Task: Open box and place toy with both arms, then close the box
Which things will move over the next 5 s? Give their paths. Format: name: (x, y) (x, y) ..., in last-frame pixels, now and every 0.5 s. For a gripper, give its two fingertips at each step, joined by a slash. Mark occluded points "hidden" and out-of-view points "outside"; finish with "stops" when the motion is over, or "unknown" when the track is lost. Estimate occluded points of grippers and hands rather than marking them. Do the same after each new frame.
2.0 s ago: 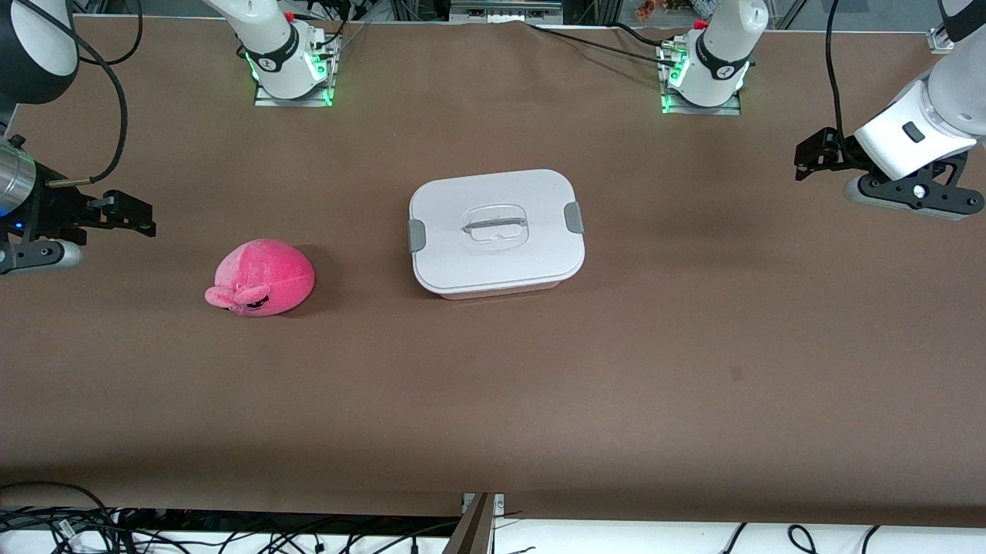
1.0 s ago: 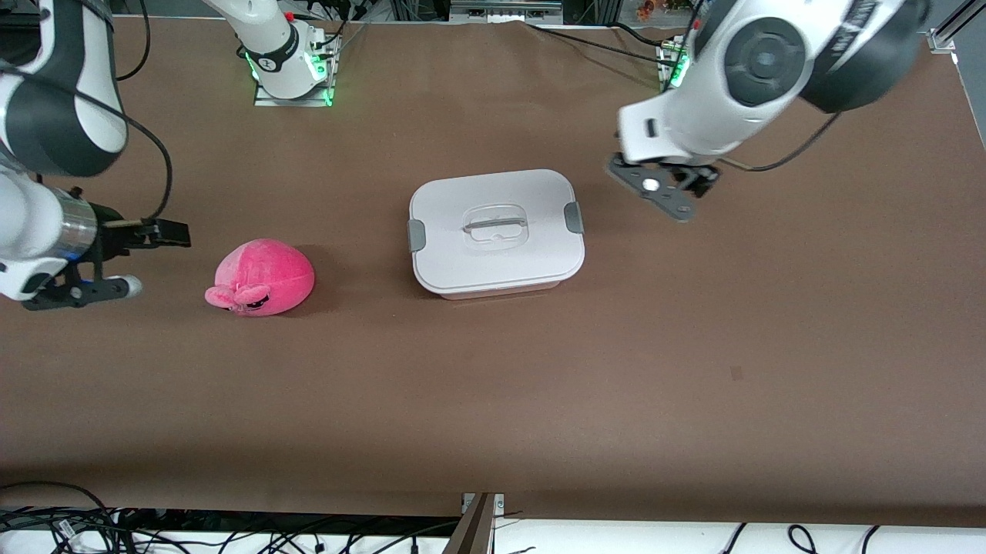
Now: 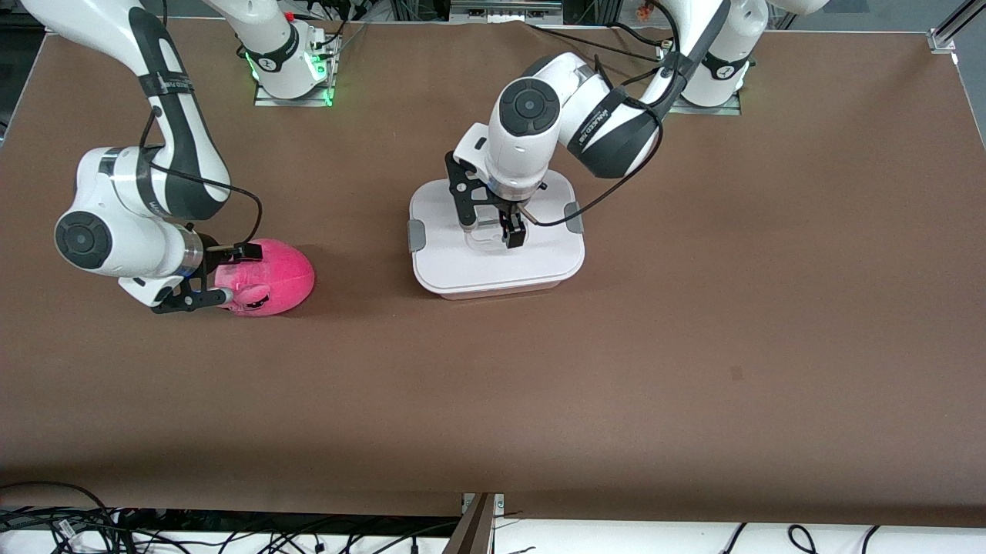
pink plush toy: (262, 279) (264, 279) (269, 280) (274, 269) (314, 245) (403, 206) (444, 191) (459, 195) (459, 205) (460, 218) (468, 231)
white box lid with grey clips: (496, 229) (496, 228) (495, 224) (560, 210) (650, 202) (758, 206) stops
robot's left gripper: (497, 195)/(508, 238) (494, 208)/(498, 226) (495, 215)/(496, 218) (535, 173)/(536, 176) (666, 194)/(666, 198) (769, 205)/(770, 208) stops
robot's right gripper: (212, 264)/(256, 257) (228, 271)/(261, 266) (247, 273)/(250, 272) (249, 271)/(252, 271) (288, 239)/(291, 237) (397, 185)/(399, 182) (446, 178)/(448, 176) (463, 191)/(464, 189) (457, 203)/(459, 201) (458, 208)/(460, 206) (466, 214)/(467, 212)

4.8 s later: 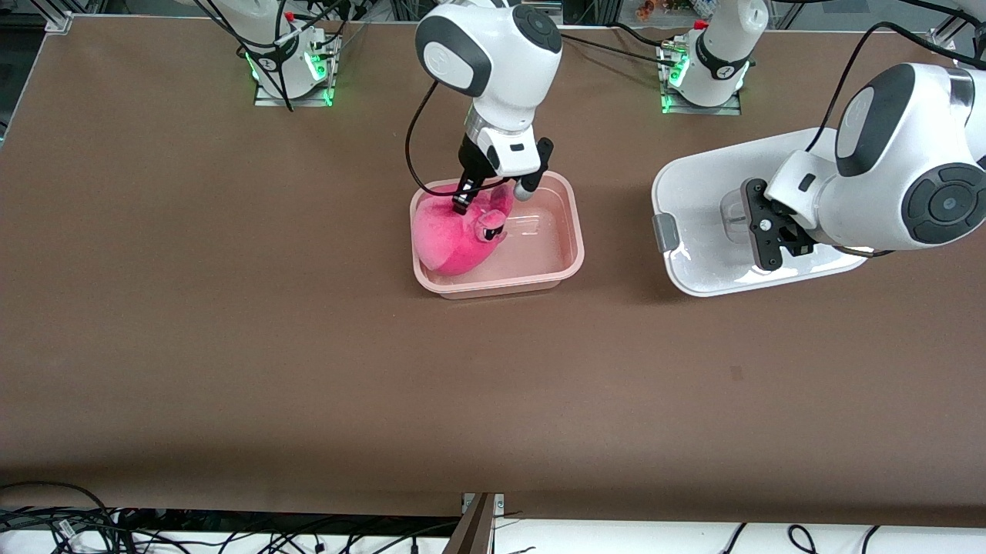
pink plush toy: (461, 229) (481, 234) (499, 235) (506, 236) (512, 240) (516, 242) (516, 242) hidden hidden hidden hidden
white box lid with grey clips: (761, 211) (760, 211) (760, 211) (759, 211) (755, 211) (698, 215) (601, 222) (526, 225) (499, 228) stops
robot's left gripper: (769, 211)/(770, 215) (768, 211)/(769, 215) (768, 211)/(768, 215) (767, 211)/(768, 214) (766, 211)/(767, 214) (713, 204)/(713, 208) (598, 215)/(598, 219) (512, 210)/(512, 214) (498, 216)/(499, 219) stops
robot's right gripper: (459, 212)/(460, 210) (482, 215)/(482, 213) (504, 215)/(505, 213) (516, 215)/(520, 207) (490, 218)/(516, 189) (406, 229)/(450, 202) (200, 259)/(256, 247) (120, 246)/(179, 241) (77, 225)/(142, 225) (56, 186)/(122, 185) (70, 173)/(131, 172)

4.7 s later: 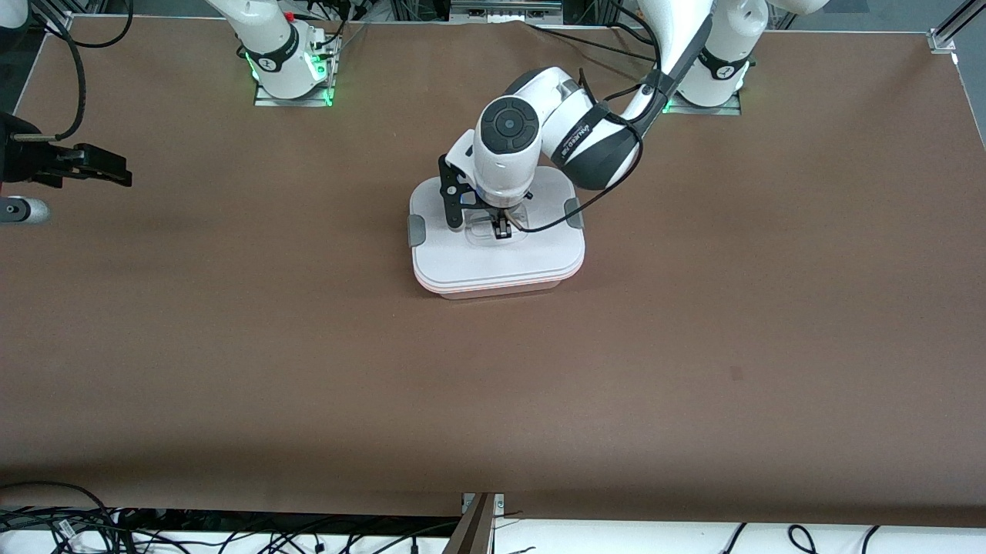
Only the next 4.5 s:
robot's left gripper: (496, 217)/(497, 220) (497, 218)/(497, 221) (497, 218)/(497, 221) (497, 220)/(498, 223) (497, 218)/(500, 228) (517, 190)/(535, 231) (659, 177)/(702, 217) (752, 182)/(816, 202) (831, 207)/(902, 213) (818, 194)/(884, 200)

